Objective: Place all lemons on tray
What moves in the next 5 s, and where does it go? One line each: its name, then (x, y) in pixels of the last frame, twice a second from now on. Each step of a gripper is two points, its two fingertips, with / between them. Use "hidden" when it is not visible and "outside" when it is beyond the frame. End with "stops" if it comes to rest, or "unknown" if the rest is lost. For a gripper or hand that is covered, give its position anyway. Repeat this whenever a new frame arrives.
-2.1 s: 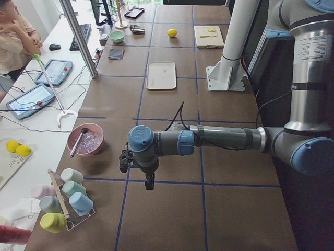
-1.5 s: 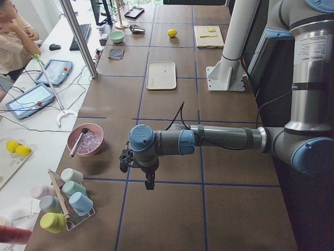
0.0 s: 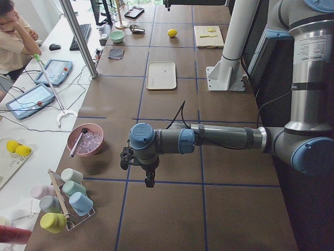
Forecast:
yellow lemon: (172, 33) (172, 33) (172, 33) (172, 33) (171, 34) (168, 37) (166, 39) (162, 48) (159, 61) (159, 65) (159, 66)
robot's right gripper: (169, 13)/(167, 10) (169, 24)/(167, 21) (171, 32)/(169, 28) (173, 36)/(171, 31) (174, 37)/(171, 33) (174, 38)/(172, 34) (170, 41)/(168, 38) (162, 55)/(162, 52) (158, 68)/(159, 64) (160, 72)/(161, 67) (160, 72)/(162, 68)

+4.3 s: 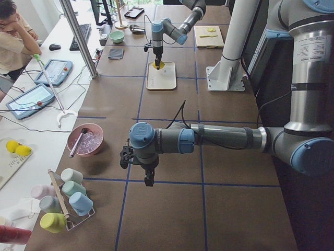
dark green lemon: hidden hidden hidden hidden hidden (162, 141) (162, 141) (162, 141) (162, 141) (158, 125) (155, 109)
robot's left gripper: (152, 182)/(154, 163) (152, 182)/(154, 163) (152, 182)/(154, 163) (150, 178)/(154, 160) (153, 163)/(155, 146) (158, 149)/(159, 135) (162, 148)/(164, 134) (164, 147)/(166, 134) (163, 148)/(165, 135) (162, 146)/(164, 137) (156, 125)/(158, 117)
robot's right gripper: (159, 71)/(160, 66) (160, 72)/(162, 68) (161, 72)/(162, 68) (160, 70)/(162, 64) (159, 56)/(161, 51) (160, 44)/(162, 40) (161, 41)/(163, 37) stops

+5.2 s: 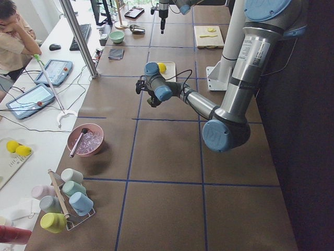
dark green lemon: (153, 101) (155, 94) (158, 86) (160, 78) stops
robot's left gripper: (155, 107)/(156, 99) (157, 84)/(158, 77) (160, 82)/(160, 76) (161, 82)/(161, 76) (161, 83)/(162, 76) (160, 79)/(161, 70) (157, 83)/(158, 73) (151, 107)/(156, 96) (136, 152)/(146, 139) (139, 185)/(147, 167) (149, 188)/(153, 168)
robot's right gripper: (163, 35)/(164, 31) (163, 32)/(164, 27) (164, 32)/(164, 27) (164, 32)/(164, 27) (163, 32)/(164, 27) (163, 31)/(163, 26) (162, 24)/(162, 20) (162, 17)/(162, 13) (163, 11)/(162, 7) (163, 7)/(162, 3) (163, 7)/(162, 3)

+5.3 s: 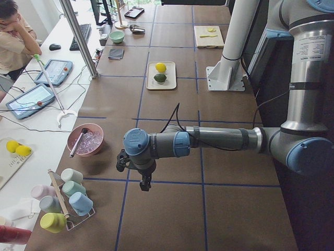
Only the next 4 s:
robot's left gripper: (149, 187)/(153, 167) (148, 189)/(153, 169) (150, 187)/(155, 168) (154, 189)/(158, 169) (154, 189)/(159, 170) (156, 190)/(158, 171) (156, 190)/(158, 170) (154, 190)/(156, 171) (153, 191)/(156, 171)

